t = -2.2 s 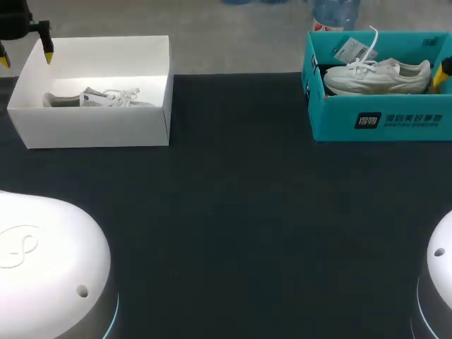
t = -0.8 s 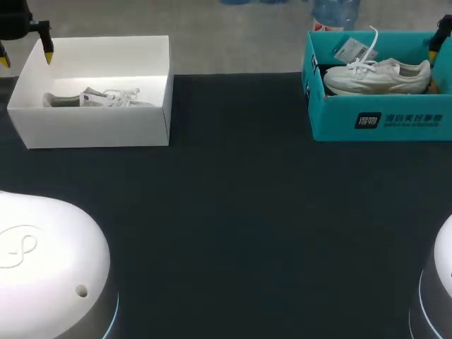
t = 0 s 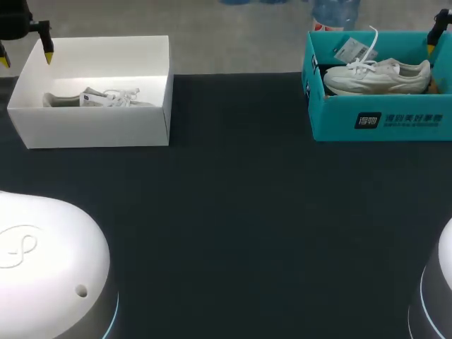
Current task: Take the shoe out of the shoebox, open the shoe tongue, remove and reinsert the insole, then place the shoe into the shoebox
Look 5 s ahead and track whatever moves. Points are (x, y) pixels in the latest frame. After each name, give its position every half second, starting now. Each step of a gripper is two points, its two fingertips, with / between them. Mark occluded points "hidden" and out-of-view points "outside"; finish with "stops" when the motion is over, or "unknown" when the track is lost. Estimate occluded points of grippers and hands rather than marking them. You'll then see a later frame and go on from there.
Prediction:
white sneaker: (378, 78) (378, 78) (378, 78) (378, 78) (378, 78) (378, 78) (379, 75) (383, 61) (388, 45) (392, 31) (392, 23)
robot's right gripper: (431, 53)/outside (418, 54)/(451, 61) (416, 62)/(448, 68) (414, 70)/(445, 76) (412, 79)/(442, 84) (410, 80)/(439, 85) (420, 86)/(430, 87) (426, 82)/(430, 83) (439, 57)/(443, 58) (446, 33)/(451, 33) (449, 23)/outside

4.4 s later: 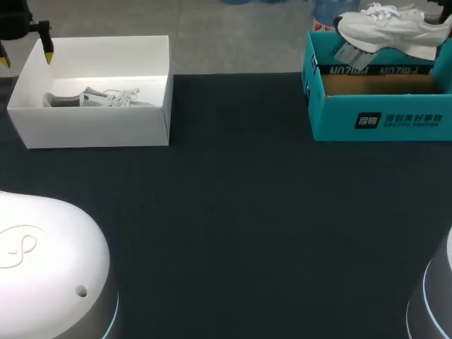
white sneaker: (392, 32) (392, 25) (391, 22) (382, 31) (361, 47) (338, 68) (322, 84) (313, 91) (306, 98) (288, 126) (274, 141)
robot's right gripper: (445, 37)/(450, 37) (448, 24)/outside (449, 23)/outside (438, 30)/(442, 29) (421, 43)/(427, 42) (403, 62)/(409, 62) (380, 81)/(386, 81) (380, 82)/(386, 82) (375, 87)/(381, 87) (357, 112)/(363, 112) (345, 132)/(351, 131)

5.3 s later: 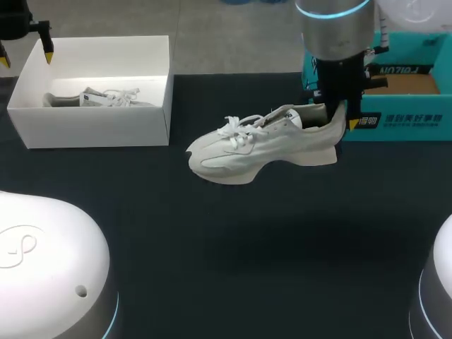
white sneaker: (268, 143) (254, 165) (252, 199) (247, 210) (244, 216) stops
robot's right gripper: (342, 130)/(348, 129) (326, 150)/(332, 149) (319, 184)/(324, 183) (307, 201)/(311, 200) (301, 204)/(313, 203) (279, 183)/(315, 174) (289, 169)/(321, 150) (299, 167)/(324, 147) (306, 169)/(322, 142) (317, 176)/(322, 144) (324, 191)/(326, 159)

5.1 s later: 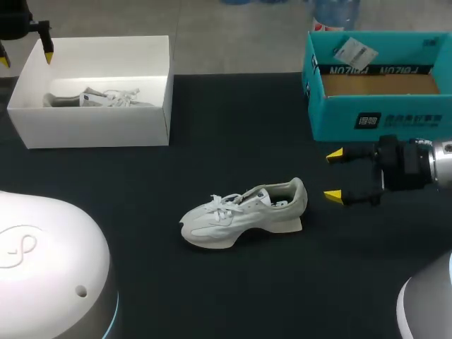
robot's right gripper: (326, 194)/(328, 163) (338, 211)/(337, 179) (344, 216)/(343, 184) (347, 217)/(346, 185) (350, 219)/(349, 188) (348, 219)/(347, 188) (343, 218)/(341, 187) (321, 213)/(315, 184) (308, 216)/(300, 188) (299, 217)/(290, 190) (293, 221)/(282, 194)

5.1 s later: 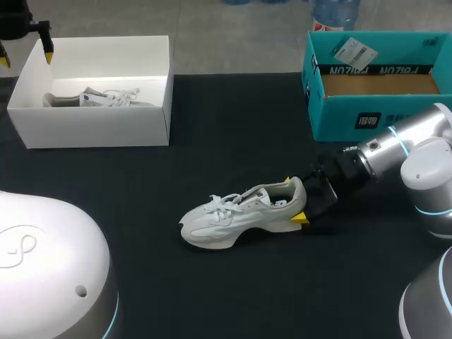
robot's left gripper: (47, 63)/(11, 66) (47, 63)/(11, 66) (47, 63)/(11, 66) (47, 63)/(11, 66) (47, 63)/(11, 66) (47, 63)/(11, 66) (47, 63)/(11, 66) (56, 65)/(19, 69) (67, 67)/(29, 73) (85, 82)/(46, 87) (99, 107)/(58, 112)
robot's right gripper: (292, 221)/(281, 195) (292, 220)/(286, 197) (297, 226)/(293, 202) stops

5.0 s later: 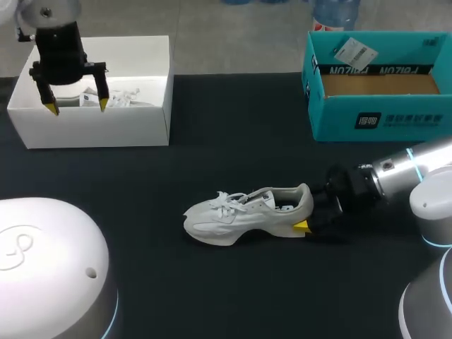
robot's left gripper: (100, 109)/(60, 114) (124, 129)/(84, 131) (124, 130)/(84, 132) (156, 132)/(121, 146) (163, 125)/(141, 146) (194, 135)/(194, 162) (201, 143)/(220, 167) (200, 148)/(229, 165) (210, 165)/(247, 172) (237, 191)/(273, 202) (245, 191)/(281, 200)

